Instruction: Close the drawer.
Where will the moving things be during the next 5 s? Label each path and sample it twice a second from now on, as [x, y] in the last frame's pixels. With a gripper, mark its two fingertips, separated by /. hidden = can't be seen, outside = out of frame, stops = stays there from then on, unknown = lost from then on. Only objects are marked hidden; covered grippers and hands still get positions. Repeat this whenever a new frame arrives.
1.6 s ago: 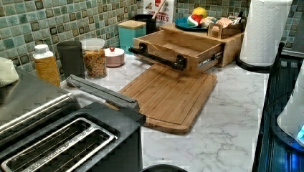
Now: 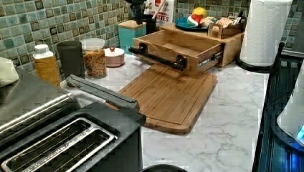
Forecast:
wooden drawer with black handle: [177, 51] [177, 51] [177, 51] [177, 51] [177, 51] [177, 51] [180, 50] [183, 48] [190, 45] [199, 41] [201, 40]
black robot gripper: [138, 24]/[141, 24] [140, 34]/[142, 34] [141, 44]/[144, 44] [142, 53]/[145, 53] [142, 60]/[145, 60] [145, 65]/[148, 65] [150, 62]/[152, 62] [155, 60]/[157, 60] [164, 56]/[166, 56] [174, 51]/[176, 51] [178, 49]/[180, 49]

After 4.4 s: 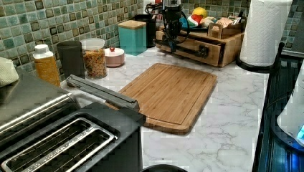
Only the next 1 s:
black robot gripper: [172, 52]/[174, 52] [177, 49]/[180, 49] [179, 48]/[181, 48]

